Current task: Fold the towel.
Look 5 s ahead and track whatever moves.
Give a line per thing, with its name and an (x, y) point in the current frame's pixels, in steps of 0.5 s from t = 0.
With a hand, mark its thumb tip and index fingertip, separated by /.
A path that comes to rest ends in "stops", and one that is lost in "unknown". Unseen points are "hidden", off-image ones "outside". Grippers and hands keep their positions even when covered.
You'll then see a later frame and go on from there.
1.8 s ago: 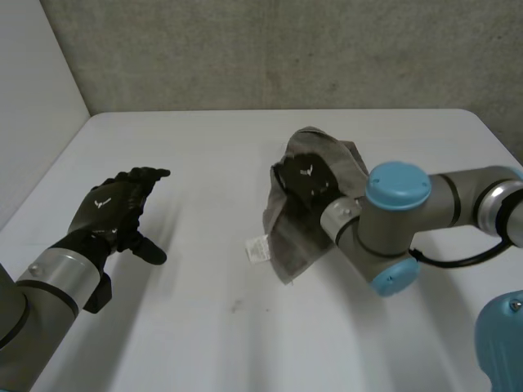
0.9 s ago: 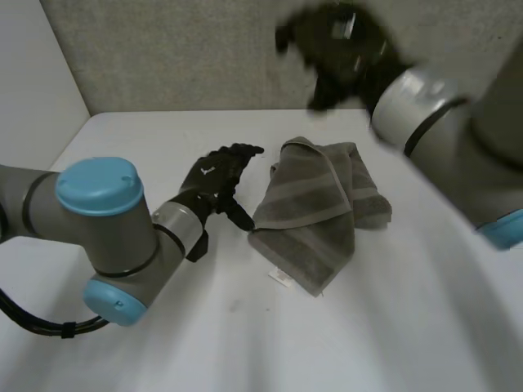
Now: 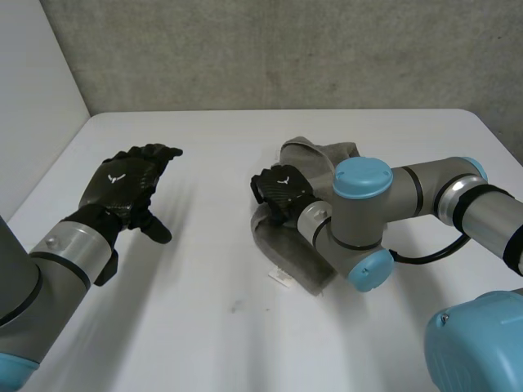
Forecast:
gray towel: (316, 210) (317, 210) (322, 201) (323, 197) (315, 208) (315, 208) (315, 207) (308, 211) (297, 221) (286, 230) (284, 256)
left robot hand: (168, 239)/(181, 152) (168, 242)/(181, 154) (175, 229)/(189, 145) (196, 220)/(212, 142) (260, 232)/(283, 173) (255, 240)/(276, 195) (255, 224)/(268, 197) (235, 207)/(244, 190) (197, 193)/(206, 178) (160, 179)/(168, 165) (153, 214)/(169, 180)
right robot hand: (275, 219)/(259, 201) (275, 225)/(258, 203) (284, 168)/(265, 147) (302, 130)/(280, 101) (362, 180)/(331, 120) (386, 233)/(359, 180) (386, 246)/(360, 194) (376, 254)/(349, 206) (360, 263)/(331, 223) (343, 272)/(313, 239) (365, 267)/(328, 214)

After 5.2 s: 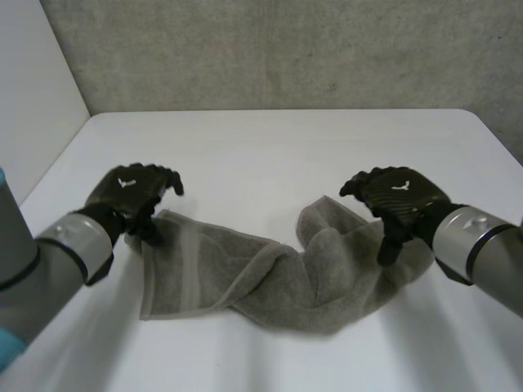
gray towel: (286, 270) (286, 270) (288, 270) (286, 235) (254, 136) (238, 211) (234, 241) (234, 244) (235, 244) (231, 239) (260, 194)
left robot hand: (158, 242)/(180, 193) (229, 295)/(244, 252) (233, 299)/(245, 273) (214, 198)/(222, 173) (170, 121)/(178, 109) (173, 264)/(192, 237) (175, 335)/(204, 291) (174, 343)/(205, 296) (172, 340)/(203, 294) (163, 317)/(188, 281) (123, 178)/(137, 155)
right robot hand: (384, 261)/(342, 194) (391, 270)/(351, 203) (361, 235)/(319, 182) (327, 170)/(315, 155) (360, 102)/(342, 80) (364, 218)/(322, 181) (318, 235)/(285, 212) (305, 235)/(283, 219) (304, 236)/(291, 226) (339, 204)/(321, 191) (463, 178)/(426, 157)

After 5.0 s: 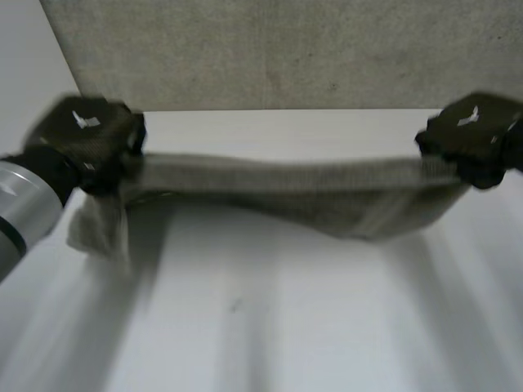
gray towel: (260, 194) (266, 214) (265, 210) (264, 207) (263, 203) (265, 200) (271, 205) (291, 245) (290, 237) (289, 237) (313, 243)
left robot hand: (123, 178)/(137, 155) (163, 192)/(172, 170) (153, 219)/(167, 192) (142, 246)/(162, 215) (132, 273)/(156, 238) (116, 252)/(135, 226) (103, 236)/(119, 216) (106, 237)/(125, 215) (140, 200)/(153, 181) (148, 196)/(173, 146) (145, 206)/(174, 144)
right robot hand: (463, 178)/(426, 157) (396, 171)/(381, 155) (412, 191)/(396, 174) (428, 211)/(411, 193) (444, 230)/(427, 212) (444, 233)/(427, 215) (450, 237)/(430, 219) (477, 250)/(446, 227) (432, 213)/(415, 196) (441, 201)/(415, 156) (467, 202)/(443, 159)

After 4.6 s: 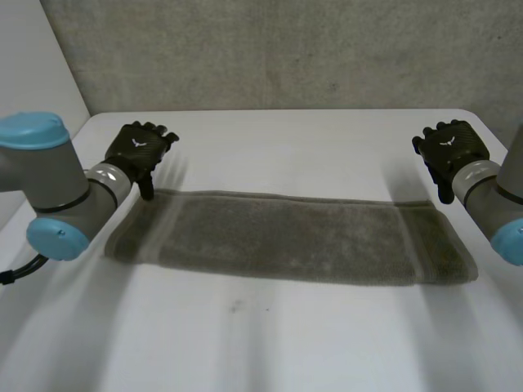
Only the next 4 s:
gray towel: (289, 238) (319, 244) (348, 251) (313, 243) (306, 250) (306, 248) (300, 248) (282, 251) (271, 253)
left robot hand: (148, 197)/(177, 139) (145, 209)/(173, 146) (142, 221)/(169, 152) (140, 225)/(168, 154) (192, 233)/(226, 164) (225, 261)/(259, 203) (222, 268)/(250, 217) (217, 228)/(242, 168) (213, 205)/(237, 139)
right robot hand: (446, 200)/(417, 149) (473, 202)/(449, 162) (499, 205)/(482, 174) (271, 237)/(252, 217) (309, 283)/(277, 239) (386, 269)/(354, 224) (383, 252)/(361, 215) (336, 239)/(308, 175) (307, 231)/(277, 152)

